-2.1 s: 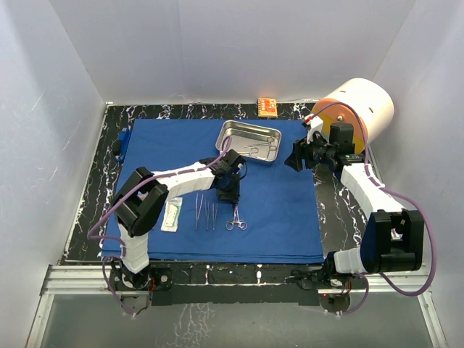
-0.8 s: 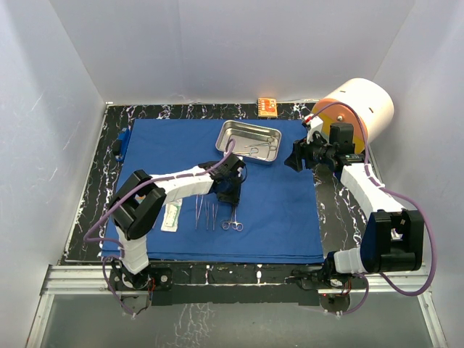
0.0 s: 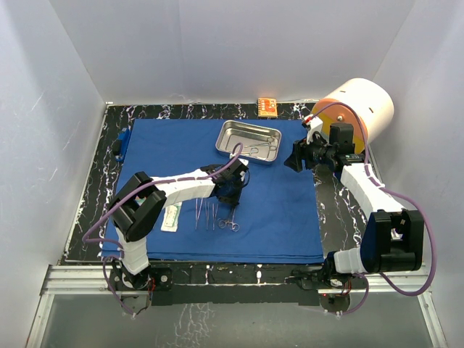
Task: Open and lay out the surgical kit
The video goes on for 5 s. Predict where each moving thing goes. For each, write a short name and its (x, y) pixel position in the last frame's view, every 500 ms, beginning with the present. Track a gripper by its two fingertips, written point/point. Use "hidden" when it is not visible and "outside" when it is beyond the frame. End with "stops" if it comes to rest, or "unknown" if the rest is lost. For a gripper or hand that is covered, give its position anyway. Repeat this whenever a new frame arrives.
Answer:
robot's left gripper: (232, 204)/(236, 205) (232, 204)/(236, 205) (231, 204)/(236, 206) (229, 207)/(234, 208) (230, 206)/(233, 208) (231, 206)/(234, 207) (230, 205)/(234, 207) (228, 206)/(235, 208) (225, 204)/(235, 207) (207, 170)/(218, 169) (174, 145)/(185, 141)
robot's right gripper: (285, 162)/(295, 155) (285, 163)/(295, 157) (285, 163)/(295, 157) (285, 163)/(295, 157) (284, 163)/(295, 157) (284, 163)/(295, 157) (284, 164)/(295, 157) (284, 164)/(295, 158) (283, 165)/(293, 159) (249, 188)/(255, 177) (224, 206)/(228, 195)

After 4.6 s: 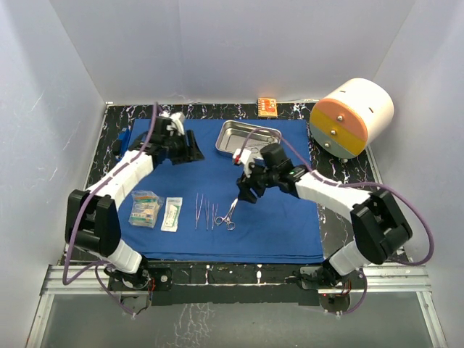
robot's left gripper: (193, 160)/(204, 158) (172, 144)/(184, 139) (171, 143)/(183, 138) (169, 144)/(180, 138) (168, 143)/(180, 137) (167, 145)/(178, 139) (166, 146)/(178, 139) stops
robot's right gripper: (238, 197)/(243, 186) (222, 207)/(226, 196) (220, 211)/(224, 200) (222, 213)/(224, 203) (222, 215)/(224, 206) (222, 216)/(224, 207) (225, 217)/(225, 209) (226, 218)/(226, 211) (228, 220)/(228, 212) (225, 202)/(226, 194) (237, 204)/(239, 196)

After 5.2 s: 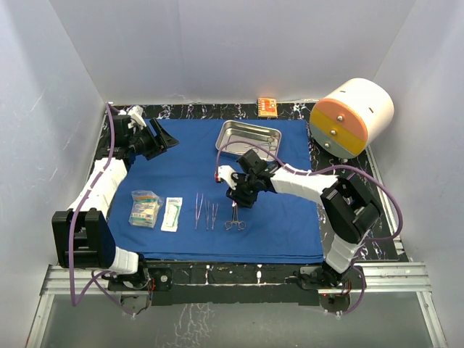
robot's left gripper: (166, 149)/(177, 141) (166, 149)/(177, 141) (166, 149)/(177, 142) (166, 150)/(177, 142) (164, 152)/(177, 146) (161, 154)/(175, 150) (160, 153)/(174, 149) (159, 153)/(173, 149) (159, 155)/(173, 151) (158, 155)/(173, 151) (147, 150)/(169, 148)
robot's right gripper: (239, 206)/(240, 198) (238, 209)/(240, 201) (237, 210)/(239, 203) (237, 210)/(239, 203) (238, 201)/(242, 193) (232, 198)/(240, 191) (232, 202)/(239, 196) (231, 202)/(237, 197) (231, 202)/(236, 197) (231, 201)/(238, 195) (238, 171)/(250, 163)

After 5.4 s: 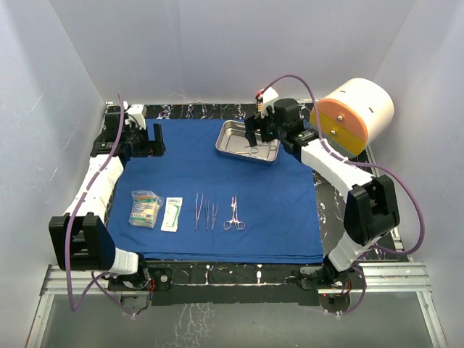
robot's right gripper: (245, 135)/(266, 125) (249, 121)/(271, 112) (254, 138)/(269, 124) (255, 149)/(266, 134) (255, 149)/(261, 139) (257, 140)/(259, 139) (256, 138)/(260, 136) (252, 137)/(259, 134) (253, 135)/(259, 133) (253, 136)/(263, 130) (246, 140)/(255, 126)

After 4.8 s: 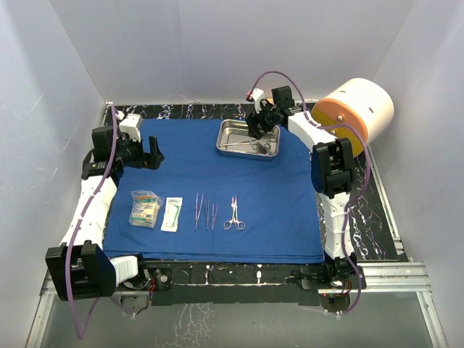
long steel ring-handled forceps: (243, 144) (243, 144) (243, 143) (243, 139) (243, 138) (243, 139) (244, 140) (244, 141) (244, 140) (246, 136) (248, 136)
robot's left gripper: (139, 152)/(163, 156) (137, 153)/(161, 156) (136, 153)/(160, 156) (136, 153)/(159, 156) (136, 153)/(159, 156) (136, 153)/(159, 156) (135, 154)/(159, 156) (135, 154)/(158, 156) (135, 154)/(158, 155) (150, 152)/(170, 154) (204, 135)/(217, 138)
robot's right gripper: (248, 135)/(259, 123) (242, 151)/(248, 137) (241, 140)/(243, 138) (244, 134)/(245, 133) (239, 135)/(247, 131) (232, 130)/(239, 126) (225, 133)/(232, 129) (231, 131)/(232, 130) (232, 130)/(233, 128) (232, 118)/(233, 117) (238, 117)/(240, 116)

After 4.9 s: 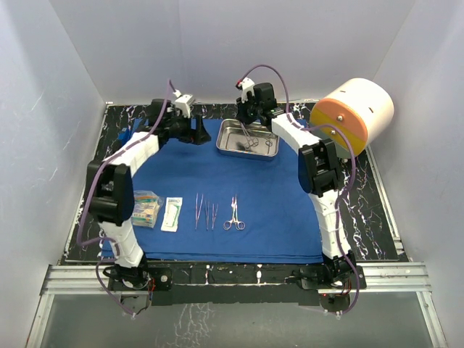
long steel ring-handled forceps: (248, 136) (249, 136) (249, 136) (250, 134) (249, 130) (249, 119) (238, 140) (235, 154) (234, 156) stops
robot's left gripper: (198, 135)/(211, 139) (232, 134)/(243, 135) (242, 132)/(250, 132) (251, 129)/(252, 129) (254, 127)/(255, 127) (255, 114)/(256, 114) (244, 135)/(245, 136) (241, 150)/(241, 151) (240, 152)/(240, 152) stops
robot's right gripper: (237, 118)/(239, 117) (242, 115)/(243, 114) (243, 116)/(245, 115) (244, 115)/(246, 114) (245, 108)/(256, 105) (256, 85)/(271, 77) (248, 120)/(254, 108) (231, 136)/(232, 128) (225, 134)/(226, 133) (225, 132)/(226, 130) (226, 130)/(227, 128)

